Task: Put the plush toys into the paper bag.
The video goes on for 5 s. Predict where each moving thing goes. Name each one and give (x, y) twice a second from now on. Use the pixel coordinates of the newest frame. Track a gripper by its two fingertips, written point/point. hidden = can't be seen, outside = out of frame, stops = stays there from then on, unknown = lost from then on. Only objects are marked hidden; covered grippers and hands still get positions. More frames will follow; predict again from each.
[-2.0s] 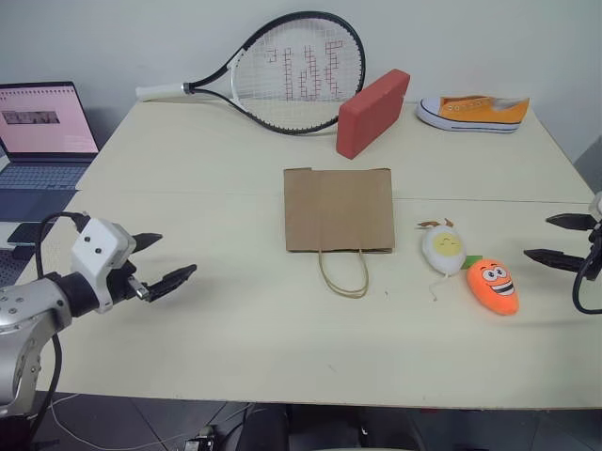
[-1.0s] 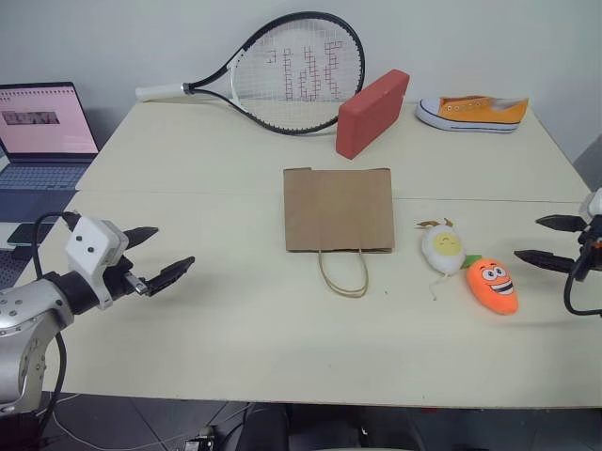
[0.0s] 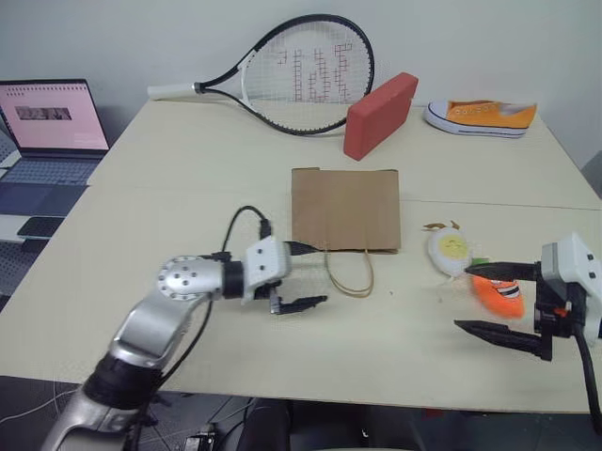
brown paper bag: (342, 210) (342, 210) (342, 210) (345, 210) (348, 207) (351, 203) (357, 195) (360, 204) (364, 205) stops
left gripper: (318, 249)/(327, 298) (357, 254)/(363, 299) (360, 271)/(359, 288) (369, 258)/(371, 262) (371, 208)/(373, 211) (373, 147)/(375, 150) (362, 77)/(365, 81) (379, 136)/(381, 140) (388, 172)/(391, 176) (398, 186)/(400, 189) (401, 189)/(403, 193)
right gripper: (464, 270)/(453, 321) (447, 285)/(431, 337) (440, 288)/(421, 339) (398, 285)/(378, 327) (362, 281)/(350, 305) (341, 286)/(337, 289) (341, 285)/(337, 288) (350, 286)/(345, 289) (375, 263)/(359, 298) (417, 254)/(396, 296) (451, 249)/(423, 283)

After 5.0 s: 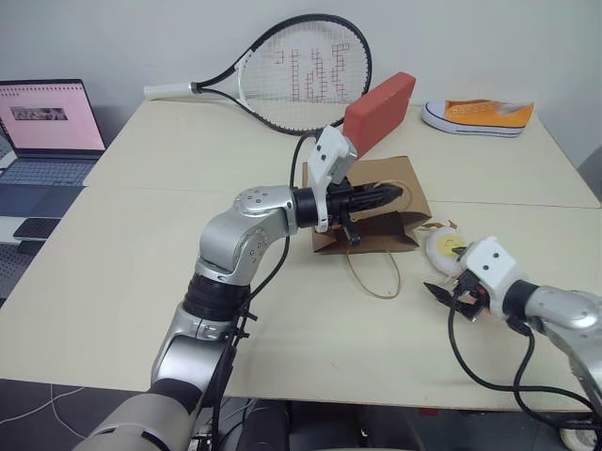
white and yellow egg plush toy: (446, 249) (445, 247) (440, 244) (387, 247) (380, 219) stops
orange carrot plush toy: (493, 286) (493, 286) (493, 286) (493, 286) hidden hidden hidden (493, 286) (493, 286) (464, 275) (373, 251)
left gripper: (401, 189)/(403, 193) (398, 188)/(400, 192) (395, 180)/(397, 184) (400, 175)/(403, 179) (399, 177)/(401, 180) (401, 177)/(403, 180) (404, 177)/(405, 180) (404, 183)/(405, 187) (404, 183)/(405, 187) (397, 181)/(398, 185) (399, 174)/(401, 177)
right gripper: (451, 249)/(423, 283) (461, 247)/(439, 266) (451, 247)/(446, 254) (395, 247)/(389, 254) (385, 220)/(379, 225) (391, 213)/(375, 231) (396, 209)/(370, 240) (512, 268)/(478, 298) (515, 285)/(487, 297) (476, 278)/(471, 282) (385, 254)/(379, 259)

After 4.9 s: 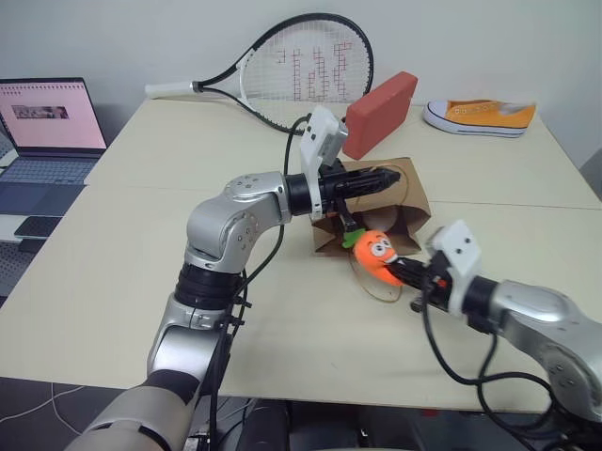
brown paper bag: (368, 208) (367, 209) (368, 210) (369, 211) (366, 211) (365, 209) (369, 198) (384, 211) (399, 223) (407, 228) (411, 228)
orange carrot plush toy: (377, 256) (354, 227) (350, 220) (353, 225) (351, 225) (349, 221) (350, 204) hidden hidden hidden hidden
left gripper: (399, 174)/(401, 177) (400, 175)/(402, 179) (404, 176)/(405, 179) (405, 178)/(407, 181) (404, 179)/(406, 182) (394, 177)/(396, 179) (382, 159)/(385, 162) (398, 149)/(401, 153) (414, 138)/(418, 144) (404, 143)/(414, 162) (358, 173)/(371, 202)
right gripper: (390, 260)/(385, 266) (364, 228)/(358, 233) (361, 218)/(346, 228) (374, 221)/(338, 246) (415, 265)/(388, 294) (405, 261)/(392, 274) (411, 237)/(407, 241) (432, 218)/(428, 222) (453, 199)/(449, 203) (462, 197)/(452, 212) (466, 209)/(447, 247)

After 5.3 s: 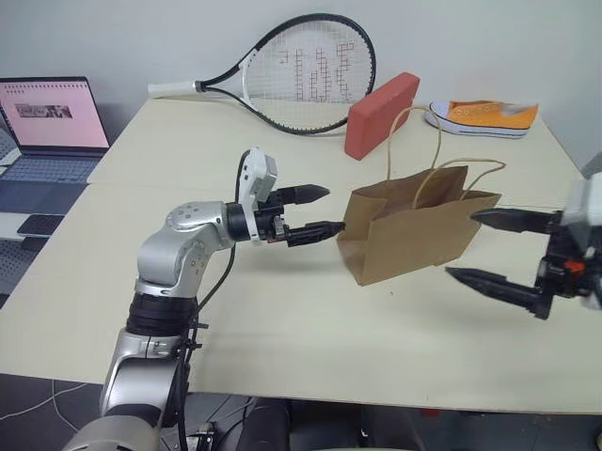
brown paper bag: (414, 227) (414, 227) (414, 228) (417, 229) (420, 230) (415, 238) (403, 264) (405, 260) (401, 255) (398, 255) (396, 255)
left gripper: (330, 192)/(345, 225) (344, 193)/(360, 227) (355, 197)/(370, 231) (366, 210)/(383, 246) (378, 212)/(398, 237) (373, 220)/(382, 231) (358, 235)/(361, 239) (358, 231)/(361, 235) (352, 214)/(358, 232) (290, 218)/(301, 248) (214, 227)/(229, 269)
right gripper: (468, 216)/(445, 269) (464, 223)/(441, 276) (469, 226)/(445, 279) (471, 230)/(446, 283) (466, 229)/(439, 282) (476, 222)/(447, 276) (510, 226)/(480, 282) (525, 232)/(496, 287) (518, 231)/(491, 285) (528, 220)/(506, 273) (543, 207)/(526, 258)

